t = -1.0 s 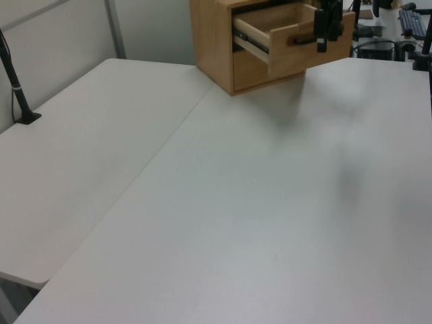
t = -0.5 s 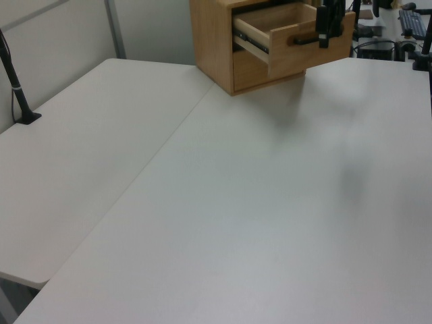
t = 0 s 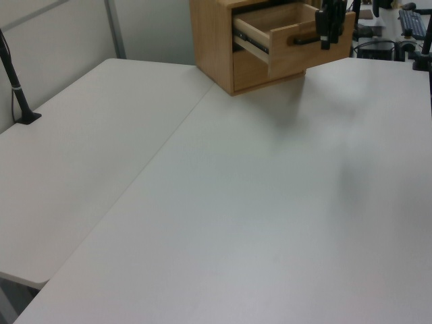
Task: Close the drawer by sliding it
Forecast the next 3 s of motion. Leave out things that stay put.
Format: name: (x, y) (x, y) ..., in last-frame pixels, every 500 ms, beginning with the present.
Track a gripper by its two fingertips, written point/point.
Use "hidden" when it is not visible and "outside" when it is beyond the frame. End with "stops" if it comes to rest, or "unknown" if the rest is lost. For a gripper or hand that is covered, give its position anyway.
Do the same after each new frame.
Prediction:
wooden drawer with black handle: (292, 36) (292, 36) (292, 36) (280, 29) (265, 21) (255, 15) (253, 14)
gripper: (334, 42)/(325, 49) (323, 41)/(322, 41) (316, 45)/(316, 45) (303, 40)/(303, 40) (285, 32)/(284, 32) (271, 26)/(271, 26) (268, 25)/(268, 25)

